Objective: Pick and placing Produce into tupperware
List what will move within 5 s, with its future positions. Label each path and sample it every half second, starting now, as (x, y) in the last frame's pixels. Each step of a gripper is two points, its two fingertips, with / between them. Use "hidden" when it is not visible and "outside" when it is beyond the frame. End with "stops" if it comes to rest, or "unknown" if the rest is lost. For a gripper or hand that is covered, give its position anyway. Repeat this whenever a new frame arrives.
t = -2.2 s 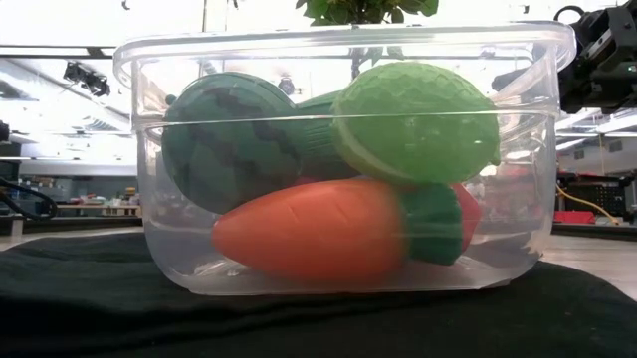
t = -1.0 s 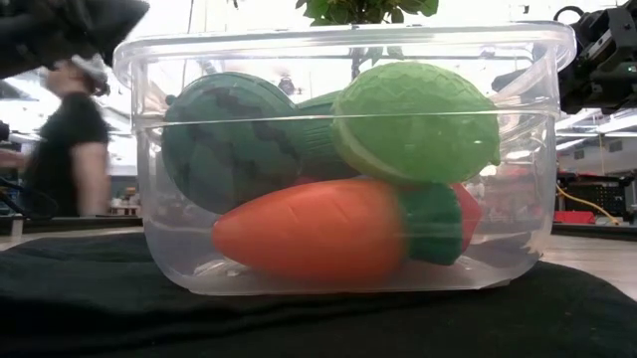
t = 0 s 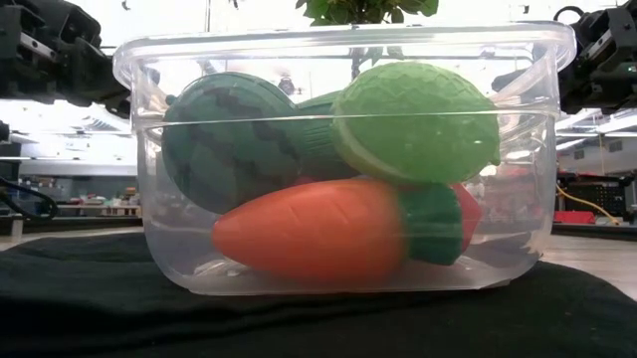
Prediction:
robot's right gripper: (495, 82)/(493, 86) (495, 82)/(493, 86) (495, 82)/(493, 86) (495, 82)/(493, 86) (495, 83)/(493, 85) (495, 84)/(493, 86) (496, 83)/(494, 85) (508, 72)/(504, 75) stops

